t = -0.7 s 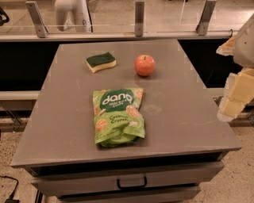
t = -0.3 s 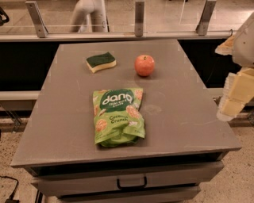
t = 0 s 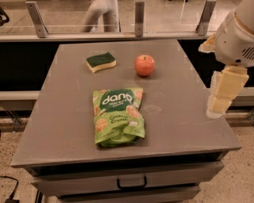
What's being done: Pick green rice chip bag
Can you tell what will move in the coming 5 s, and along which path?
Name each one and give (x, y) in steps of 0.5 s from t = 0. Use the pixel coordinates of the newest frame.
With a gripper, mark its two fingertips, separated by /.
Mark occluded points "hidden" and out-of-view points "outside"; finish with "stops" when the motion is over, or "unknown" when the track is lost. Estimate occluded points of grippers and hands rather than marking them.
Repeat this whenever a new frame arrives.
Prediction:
robot gripper: (199, 50)/(213, 116) (162, 50)/(192, 108) (139, 56)/(181, 107) (125, 64)/(174, 109) (117, 69)/(169, 111) (109, 75)/(164, 113) (103, 81)/(158, 115) (99, 86)/(154, 116) (96, 90)/(152, 118) (96, 96)/(150, 121) (99, 101)/(144, 121)

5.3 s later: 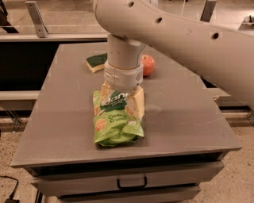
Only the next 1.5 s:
green rice chip bag: (118, 116) (113, 108) (110, 97) (109, 90)
robot gripper: (102, 104)/(139, 119) (105, 101)/(127, 110) (103, 87)/(125, 96) (102, 77)/(126, 86)

